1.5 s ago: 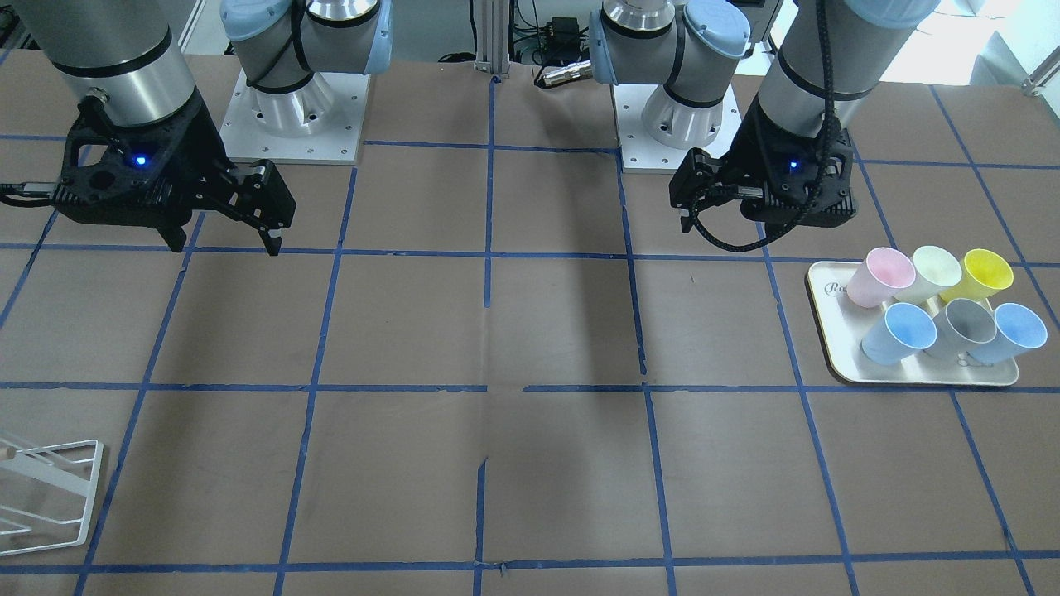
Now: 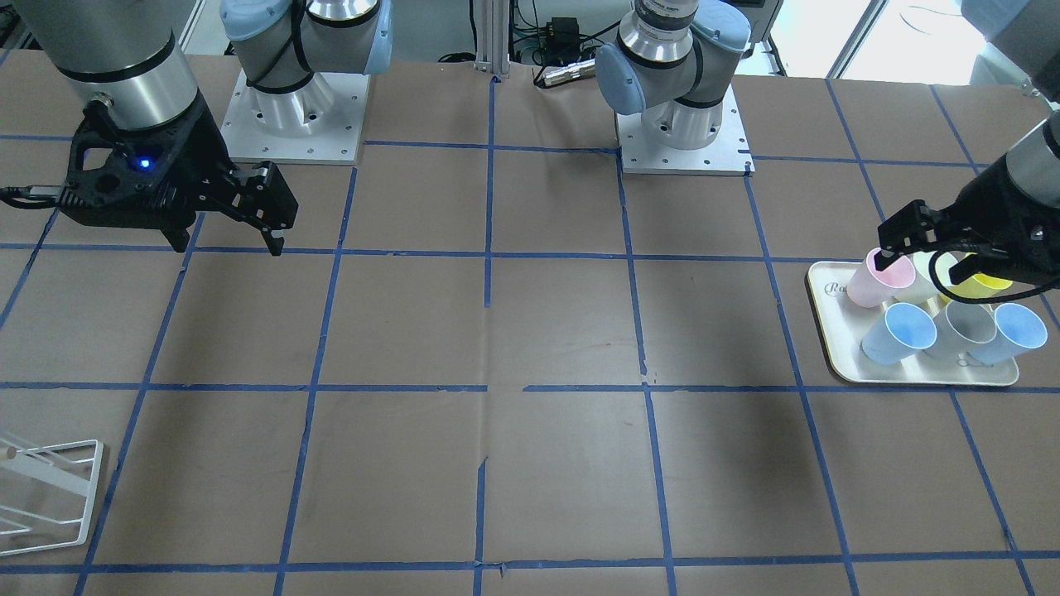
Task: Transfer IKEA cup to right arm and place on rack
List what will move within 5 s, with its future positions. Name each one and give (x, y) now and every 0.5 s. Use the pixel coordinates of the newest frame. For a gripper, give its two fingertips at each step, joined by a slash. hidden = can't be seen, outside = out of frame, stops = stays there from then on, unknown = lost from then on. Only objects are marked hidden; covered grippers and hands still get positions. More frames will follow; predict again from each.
light blue cup: (898, 334) (898, 334) (898, 334) (898, 334) (898, 334) (898, 335) (895, 339) (893, 344) (794, 344) (696, 321) (624, 269)
robot's left gripper: (949, 278)/(880, 265) (983, 302)/(926, 286) (975, 335)/(922, 316) (960, 348)/(911, 329) (947, 347)/(904, 328) (931, 339)/(907, 329) (921, 334)/(919, 334) (931, 348)/(929, 347) (849, 348)/(847, 347) (708, 328)/(706, 327) (602, 267)/(601, 266)
robot's right gripper: (275, 248)/(189, 245) (276, 247)/(190, 244) (276, 247)/(191, 244) (277, 247)/(191, 244) (277, 248)/(192, 245) (277, 248)/(192, 245) (278, 248)/(193, 245) (277, 249)/(192, 246) (277, 250)/(192, 249) (255, 250)/(166, 258) (259, 247)/(172, 264)

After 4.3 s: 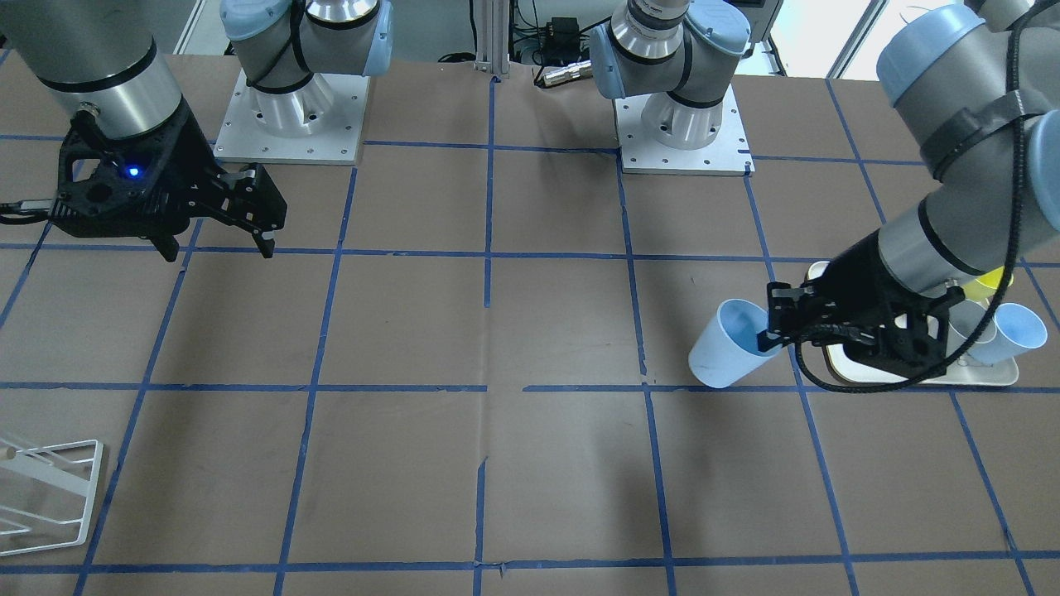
light blue cup: (729, 344) (657, 292) (585, 240) (522, 191) (492, 156) (479, 138) (465, 119) (457, 106) (456, 103) stops
robot's left gripper: (766, 344)/(765, 344) (647, 294)/(646, 293) (569, 247)/(569, 246) (535, 196)/(535, 195) (505, 167)/(505, 166) (484, 148)/(483, 147) (476, 130)/(476, 129) (476, 119)/(476, 118) (475, 117)/(475, 115) stops
robot's right gripper: (267, 250)/(180, 253) (249, 249)/(160, 261) (281, 242)/(197, 269) (307, 205)/(231, 263) (349, 151)/(305, 222) (386, 88)/(365, 159) (387, 66)/(368, 130) (395, 72)/(378, 137) (405, 60)/(391, 130) (410, 62)/(398, 133) (424, 60)/(414, 130)

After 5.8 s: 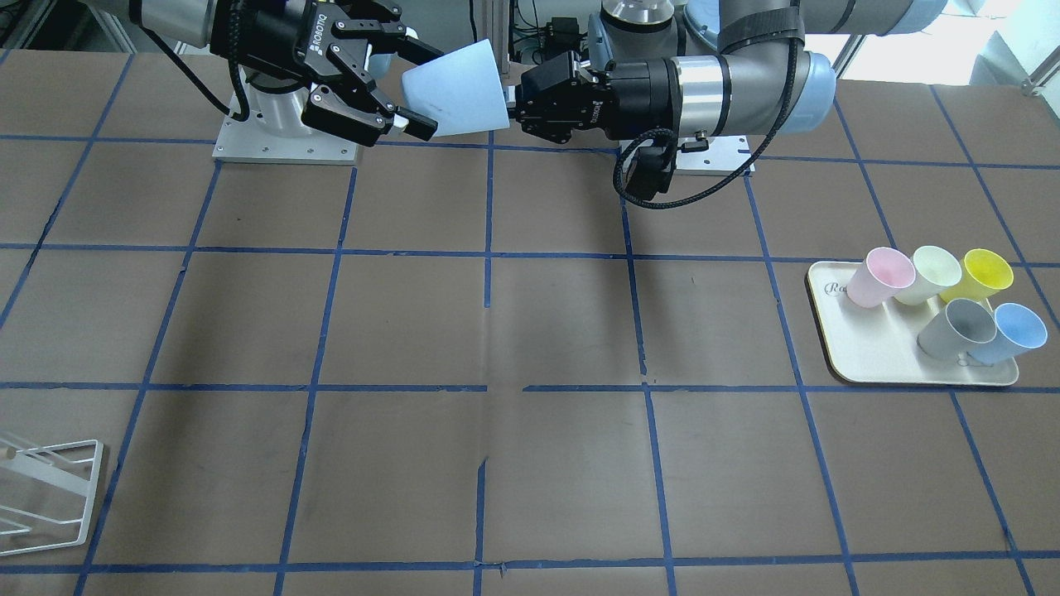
light blue cup: (455, 91) (456, 93) (451, 98) (356, 152) (261, 205) (163, 260) (30, 343) hidden hidden hidden (13, 429)
robot's left gripper: (473, 105)/(473, 104) (473, 104)/(473, 102) (478, 112)/(475, 89) (494, 123)/(489, 81) (524, 141)/(507, 107) (652, 191)/(613, 177) (783, 207)/(722, 210) (803, 227)/(730, 231) (763, 232)/(688, 232) (767, 232)/(692, 228) (771, 237)/(696, 232)
robot's right gripper: (437, 62)/(430, 129) (440, 69)/(435, 124) (441, 68)/(435, 120) (428, 79)/(422, 130) (342, 130)/(331, 178) (162, 226)/(134, 271) outside outside outside outside outside

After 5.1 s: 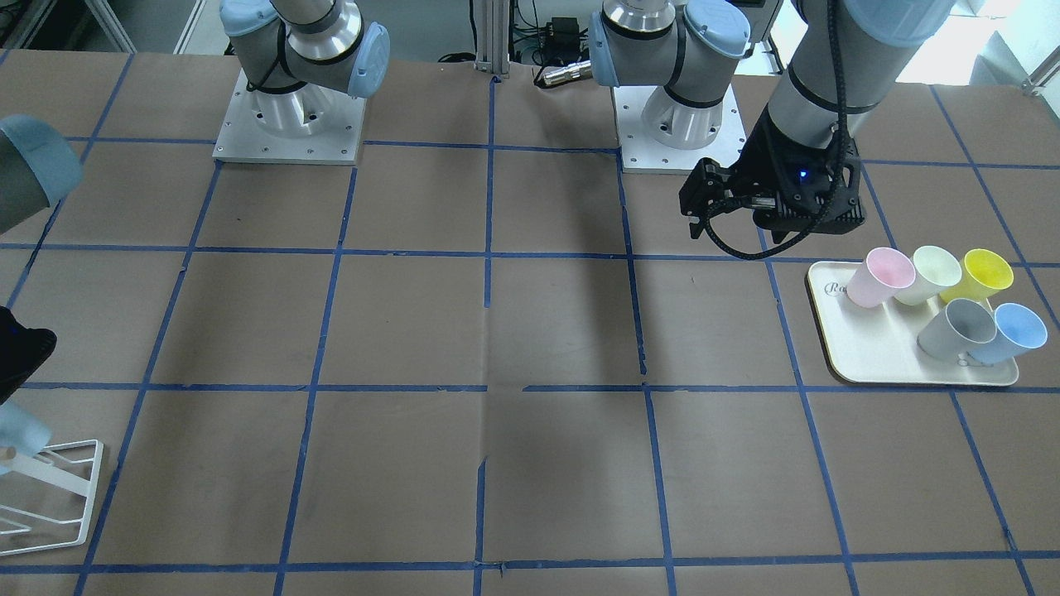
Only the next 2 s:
robot's right gripper: outside outside (75, 336)/outside (248, 255)/(153, 280) (252, 231)/(165, 230)

